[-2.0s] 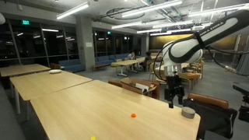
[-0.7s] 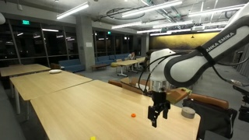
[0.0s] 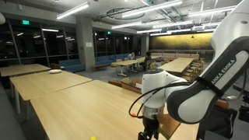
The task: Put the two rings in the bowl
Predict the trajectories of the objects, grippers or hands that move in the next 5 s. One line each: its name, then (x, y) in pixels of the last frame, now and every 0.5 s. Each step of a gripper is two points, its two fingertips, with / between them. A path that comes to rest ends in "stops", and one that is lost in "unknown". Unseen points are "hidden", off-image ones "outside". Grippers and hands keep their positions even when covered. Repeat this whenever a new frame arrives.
gripper: (155, 138)/outside (147, 138)/outside outside outside outside outside outside outside outside outside outside

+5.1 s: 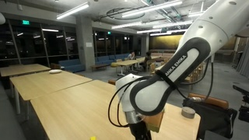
gripper: outside outside outside (151, 119)/(143, 127) (151, 106)/(142, 110) (149, 107)/(140, 111) (143, 108)/(134, 111) (140, 110)/(131, 112) (139, 112)/(130, 114) (139, 114)/(130, 115) (140, 116)/(130, 118)

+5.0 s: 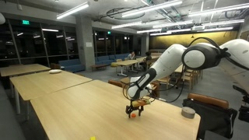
gripper: (140, 116)/(130, 118) (140, 115)/(131, 117) (139, 115)/(131, 117) (137, 115)/(133, 116) (137, 118)/(133, 120) (139, 129)/(135, 132) outside outside outside (169, 133)/outside (183, 109)/(176, 122)

